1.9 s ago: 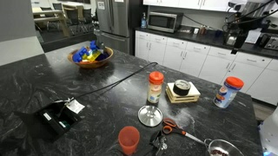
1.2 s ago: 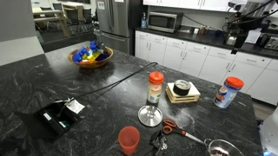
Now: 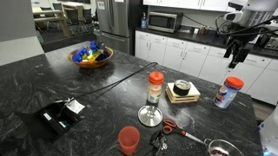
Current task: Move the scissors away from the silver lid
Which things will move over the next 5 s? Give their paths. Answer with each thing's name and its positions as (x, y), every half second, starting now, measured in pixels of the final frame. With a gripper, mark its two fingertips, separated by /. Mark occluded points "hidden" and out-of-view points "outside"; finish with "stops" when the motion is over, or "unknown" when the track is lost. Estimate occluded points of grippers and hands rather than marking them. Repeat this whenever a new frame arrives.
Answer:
gripper: (226, 57)/(231, 67) (223, 70)/(234, 83) (212, 83)/(224, 98) (208, 86)/(219, 101) (190, 108)/(195, 125) (183, 105)/(184, 122) (183, 106)/(183, 123) (177, 110)/(176, 126) (171, 107)/(169, 121) (172, 103)/(167, 116) (173, 106)/(169, 119)

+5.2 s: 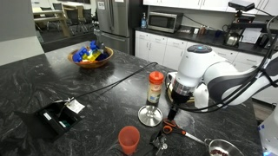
orange-handled scissors: (178, 130) (178, 130) (179, 130) (179, 129) (180, 128) (182, 127) (182, 119) (188, 125) (195, 135) hidden hidden
gripper: (174, 107)/(170, 119) (175, 109)/(171, 122) (176, 111)/(172, 123) (176, 114)/(173, 124) (174, 118)/(173, 121) (174, 119)/(173, 120) (170, 111)/(170, 112) (174, 115)/(174, 116) (180, 130)/(181, 132) outside outside

